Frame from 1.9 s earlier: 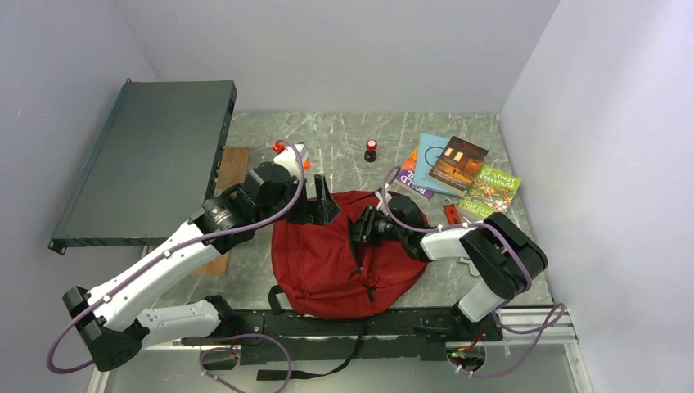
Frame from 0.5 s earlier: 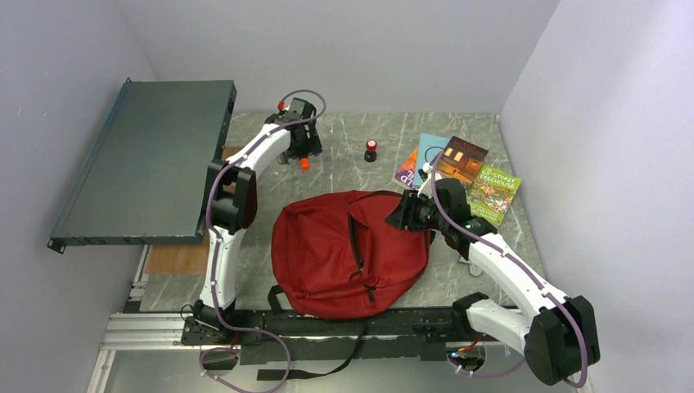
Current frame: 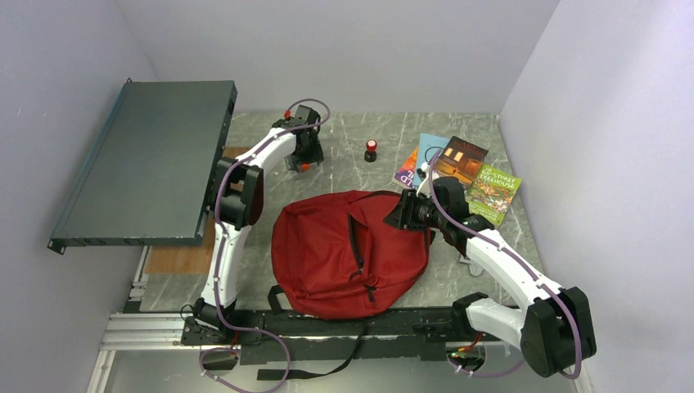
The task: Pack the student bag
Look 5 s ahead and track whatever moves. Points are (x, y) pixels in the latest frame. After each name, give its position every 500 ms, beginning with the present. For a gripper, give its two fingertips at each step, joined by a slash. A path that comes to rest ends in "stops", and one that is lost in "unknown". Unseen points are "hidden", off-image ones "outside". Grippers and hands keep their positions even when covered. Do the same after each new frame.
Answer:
orange and black marker: (305, 161) (304, 160) (321, 160) (348, 168) (369, 220) (376, 231) (380, 230) (369, 227) hidden (358, 252) (359, 249)
robot's left gripper: (297, 170)/(316, 164) (300, 163)/(306, 161) (316, 164)/(322, 162) (347, 173)/(353, 173) (365, 220)/(372, 222) (376, 231)/(383, 234) (376, 230)/(389, 234) (337, 213)/(366, 223) (321, 207)/(352, 215) stops
robot's right gripper: (385, 219)/(395, 220) (385, 218)/(395, 218) (388, 212)/(398, 214) (385, 205)/(394, 210) (387, 205)/(393, 211) (388, 211)/(392, 216) (389, 213)/(389, 213) (375, 200)/(377, 201) (352, 230)/(353, 230) (347, 232)/(354, 234) (357, 215)/(366, 217)

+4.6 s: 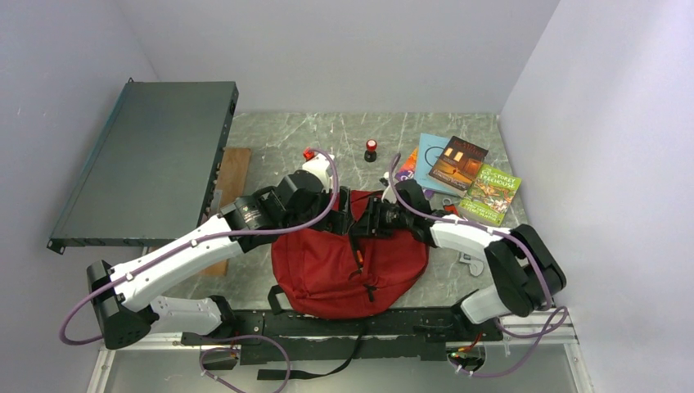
small black bottle with red cap: (371, 151) (371, 151) (371, 151) (373, 151) (375, 165) (377, 183) hidden hidden hidden hidden hidden
robot's left gripper: (321, 210)/(352, 218) (322, 210)/(352, 219) (316, 218)/(346, 228) (311, 226)/(340, 236) (309, 234)/(336, 248) (304, 245)/(328, 260) (311, 257)/(335, 267) (306, 236)/(333, 244) (307, 236)/(334, 243) stops
robot's right gripper: (350, 231)/(358, 234) (362, 200)/(374, 202) (370, 148)/(392, 149) (368, 149)/(385, 149) (371, 150)/(381, 151) (376, 176)/(387, 177) (356, 231)/(365, 233) (344, 232)/(351, 236) (341, 240)/(348, 245) (354, 234)/(369, 240) (354, 233)/(356, 234)

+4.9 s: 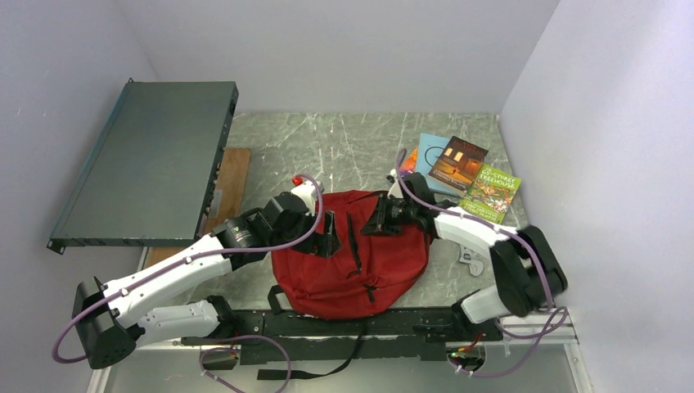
robot's left gripper: (312, 237)/(339, 244) (313, 237)/(340, 245) (317, 238)/(343, 245) (317, 238)/(343, 246) (315, 239)/(341, 246) (333, 263)/(350, 270) (350, 272)/(358, 276) (355, 274)/(355, 274) (353, 272)/(353, 272) (352, 271)/(352, 271) (350, 248)/(350, 248)
robot's right gripper: (361, 232)/(363, 232) (346, 234)/(352, 235) (357, 240)/(374, 237) (356, 254)/(370, 248) (364, 247)/(365, 247) (362, 246)/(363, 246) (360, 247)/(361, 247) (361, 249)/(371, 249) (357, 276)/(370, 271) (360, 273)/(364, 272) (358, 275)/(358, 275)

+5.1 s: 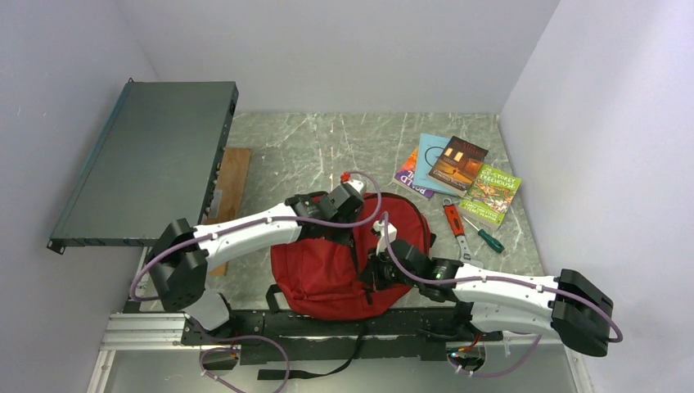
red backpack: (348, 255) (348, 255) (348, 255) (348, 255) (348, 255) (348, 255) (346, 252) (343, 250) (340, 248) stops
robot's left gripper: (346, 237)/(346, 237) (340, 204)/(340, 204) (339, 203)/(339, 203) (321, 192)/(349, 200) (340, 241)/(365, 249) (348, 248)/(348, 248) (342, 242)/(342, 242) (341, 242)/(341, 242) (335, 240)/(335, 240) (327, 233)/(343, 239) (368, 252)/(379, 262)
robot's right gripper: (358, 277)/(359, 277) (358, 278)/(359, 278) (358, 277)/(364, 274) (392, 227)/(404, 226) (400, 238)/(417, 241) (368, 285)/(381, 282) (356, 284)/(368, 276) (365, 276)/(366, 275) (384, 262)/(384, 262) (397, 241)/(397, 241) (389, 242)/(389, 242)

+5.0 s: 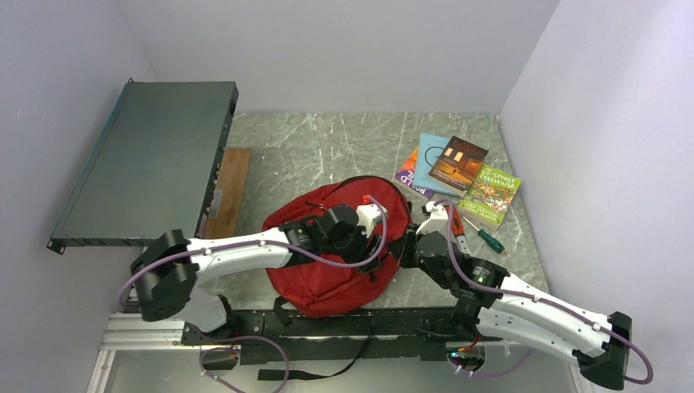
robot's left gripper: (368, 253)/(379, 264) (373, 258)/(385, 266) (376, 262)/(376, 262) (364, 267)/(364, 267) (379, 241)/(398, 263) (395, 240)/(400, 243) (396, 244)/(396, 244) (397, 248)/(405, 257) (369, 187)/(384, 195) (386, 180)/(394, 186) (391, 182)/(391, 182)
robot's right gripper: (390, 242)/(390, 242) (390, 242)/(391, 242) (404, 233)/(405, 233) (422, 217)/(422, 217) (413, 215)/(413, 215) (413, 215)/(413, 215) (411, 196)/(411, 196) (393, 171)/(393, 171) (392, 175)/(392, 175) (388, 176)/(388, 177) (398, 176)/(414, 183)

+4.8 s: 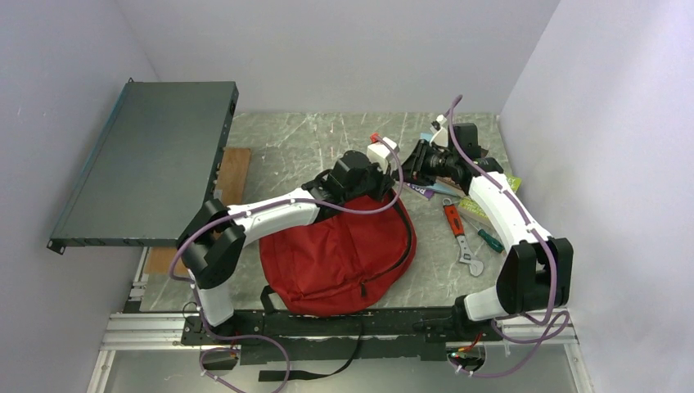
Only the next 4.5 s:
robot's left gripper: (393, 181)/(393, 181) (385, 179)/(385, 179) (382, 177)/(382, 177) (350, 184)/(350, 184) (346, 185)/(346, 185) (334, 183)/(356, 179) (356, 235)/(376, 245) (359, 241)/(378, 249) stops
robot's right gripper: (392, 175)/(396, 177) (387, 199)/(408, 198) (395, 200)/(396, 200) (406, 216)/(406, 216) (404, 214)/(404, 214) (399, 212)/(428, 214) (414, 207)/(439, 216) (401, 226)/(415, 228) (401, 232)/(414, 233) (402, 234)/(420, 233)

